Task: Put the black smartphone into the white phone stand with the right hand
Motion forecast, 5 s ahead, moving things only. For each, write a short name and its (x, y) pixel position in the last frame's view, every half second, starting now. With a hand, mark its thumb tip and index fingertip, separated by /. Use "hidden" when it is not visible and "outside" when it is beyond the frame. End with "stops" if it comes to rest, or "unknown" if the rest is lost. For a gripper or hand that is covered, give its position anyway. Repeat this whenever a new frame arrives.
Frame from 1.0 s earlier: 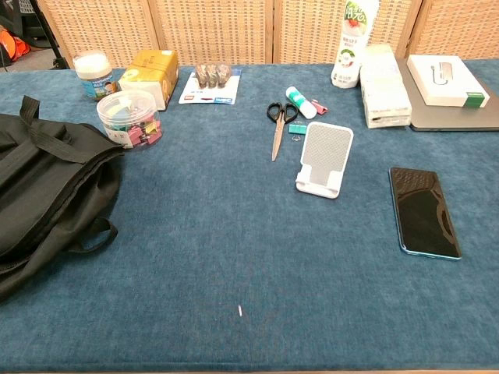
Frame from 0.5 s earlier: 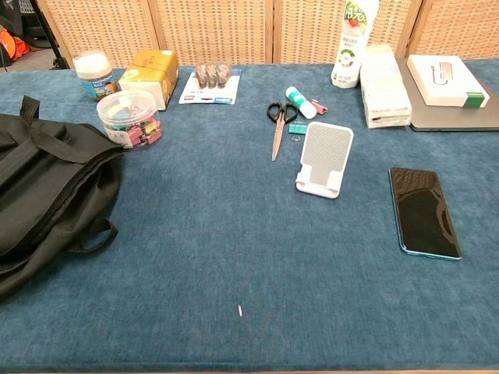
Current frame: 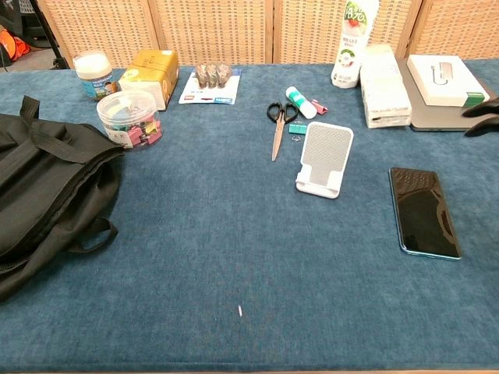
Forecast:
black smartphone: (422, 211) (422, 211) (422, 211) (427, 212) (440, 213) (450, 170) (420, 79) (374, 53) (324, 72) (318, 90) (332, 111)
right robot hand: (497, 160)/(465, 135) (497, 209)/(420, 188) (488, 227)/(389, 211) (471, 235)/(384, 219) (469, 235)/(405, 219) (474, 199)/(414, 177) (441, 106)/(386, 79) (402, 71)/(337, 48) (351, 82)/(287, 37) (347, 92)/(302, 58) (361, 111)/(317, 83)

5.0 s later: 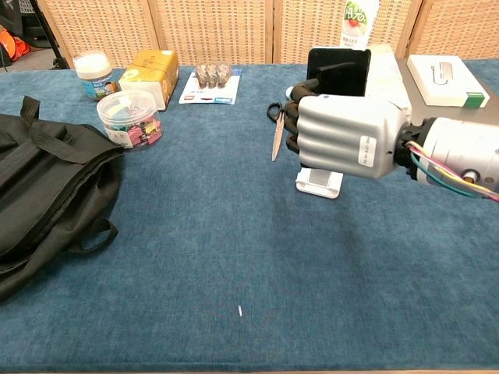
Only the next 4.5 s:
black smartphone: (332, 111) (345, 120) (341, 127) stops
right robot hand: (361, 111)/(317, 83) (374, 123)/(332, 93) (370, 131)/(328, 101) (367, 135)/(326, 105) (366, 136)/(327, 105) (369, 137)/(329, 106) (369, 114)/(314, 80) (396, 64)/(336, 29) (441, 32)/(405, 0) outside

